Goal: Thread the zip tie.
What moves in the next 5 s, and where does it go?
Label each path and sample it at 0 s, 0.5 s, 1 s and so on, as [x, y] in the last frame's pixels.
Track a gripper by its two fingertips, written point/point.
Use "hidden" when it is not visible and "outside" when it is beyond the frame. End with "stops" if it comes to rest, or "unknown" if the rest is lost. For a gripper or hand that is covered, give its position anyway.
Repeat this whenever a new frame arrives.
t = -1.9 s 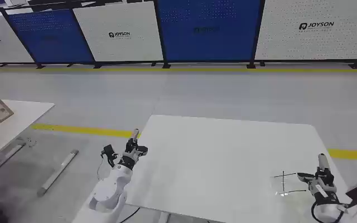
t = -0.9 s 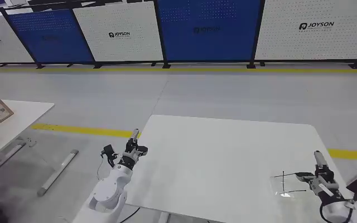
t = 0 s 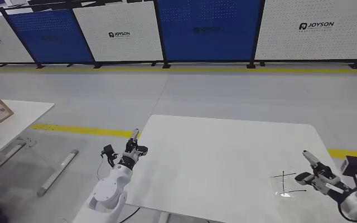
robot's right gripper: [304, 151]/[297, 175] [298, 152]/[294, 178] [313, 157]/[307, 183] [317, 160]/[311, 186] [320, 170]/[317, 193] [311, 168]/[314, 191] [309, 173]/[312, 194] [308, 178]/[312, 196] [304, 179]/[309, 196] [303, 183]/[305, 191] [302, 184]/[304, 189]

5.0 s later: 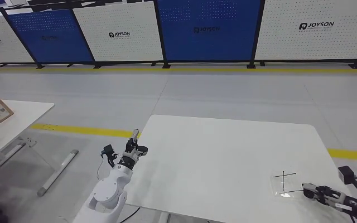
black zip tie: [292, 191] [294, 189] [297, 188] [299, 186] [298, 179] [293, 178] [282, 173] [272, 168] [263, 166] [254, 167] [254, 167]
robot's left gripper: [143, 147]/[137, 128] [143, 147]/[137, 128] [143, 147]/[137, 128] [143, 147]/[137, 128] [143, 147]/[137, 128] [143, 147]/[137, 128] [143, 147]/[137, 128] [166, 153]/[165, 136] [168, 157]/[170, 139] [181, 171]/[178, 151] [180, 170]/[177, 150]
robot's right gripper: [302, 184]/[304, 189] [303, 187]/[303, 187] [309, 184]/[309, 185] [311, 185]/[311, 185] [308, 177]/[308, 178] [303, 174]/[303, 174] [281, 165]/[281, 165] [281, 165]/[281, 165] [281, 165]/[281, 165] [267, 167]/[267, 167] [267, 167]/[267, 167]

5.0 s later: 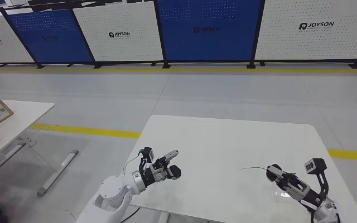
black zip tie: [254, 167] [238, 163] [238, 163] [238, 163] [219, 165] [218, 164] [215, 164] [213, 165] stops
robot's left gripper: [180, 170]/[177, 150] [180, 170]/[177, 150] [183, 172]/[180, 151] [193, 180]/[191, 158] [201, 177]/[200, 159] [203, 178]/[204, 160] [204, 176]/[206, 158] [208, 172]/[209, 154] [208, 168]/[209, 150] [210, 174]/[211, 157] [216, 167]/[217, 160]
robot's right gripper: [267, 167]/[267, 167] [250, 162]/[250, 162] [250, 162]/[250, 162] [250, 162]/[250, 162] [230, 164]/[230, 164] [229, 162]/[229, 162] [228, 161]/[228, 161] [224, 164]/[224, 164] stops

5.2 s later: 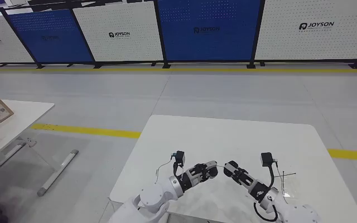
black zip tie: [213, 166] [213, 166] [213, 166] [213, 166] [213, 166] [213, 166] [212, 166] [210, 165] [207, 162] [204, 155] [201, 137]
robot's left gripper: [216, 166]/[217, 160] [217, 163]/[217, 163] [216, 168]/[218, 160] [218, 165]/[218, 165] [217, 163]/[217, 163] [215, 169]/[217, 158] [217, 164]/[217, 164] [216, 163]/[216, 163] [212, 163]/[212, 163] [210, 150]/[210, 150] [206, 135]/[206, 135]
robot's right gripper: [224, 164]/[224, 164] [224, 164]/[224, 164] [224, 164]/[224, 164] [224, 164]/[224, 164] [224, 164]/[224, 164] [224, 164]/[224, 164] [224, 164]/[224, 164] [226, 161]/[227, 164] [247, 162]/[246, 170] stops

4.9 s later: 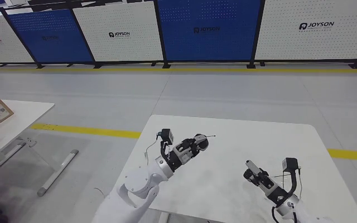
black zip tie: [201, 138] [199, 131] [197, 130] [199, 142] [200, 153] [201, 160] [199, 152] [198, 145] [198, 143] [202, 151] [205, 161]
robot's left gripper: [206, 135]/[206, 135] [204, 128]/[204, 127] [202, 127]/[202, 127] [204, 148]/[204, 147] [206, 152]/[206, 152] [207, 159]/[207, 158] [206, 145]/[206, 145] [203, 142]/[203, 142] [204, 139]/[204, 139] [207, 146]/[207, 146] [210, 159]/[210, 159]

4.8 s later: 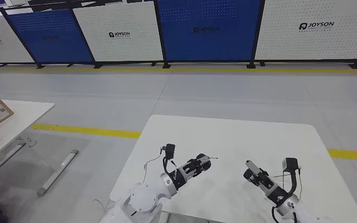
black zip tie: [204, 158] [205, 164] [212, 166] stops
robot's left gripper: [209, 156]/[209, 156] [211, 161]/[211, 161] [217, 164]/[217, 163] stops
robot's right gripper: [247, 162]/[246, 170] [247, 162]/[246, 170] [247, 162]/[246, 170] [254, 156]/[258, 163] [255, 154]/[267, 166] [254, 168]/[277, 173] [255, 168]/[279, 173] [268, 175]/[300, 181] [268, 175]/[300, 180] [267, 178]/[301, 180] [266, 178]/[300, 179]

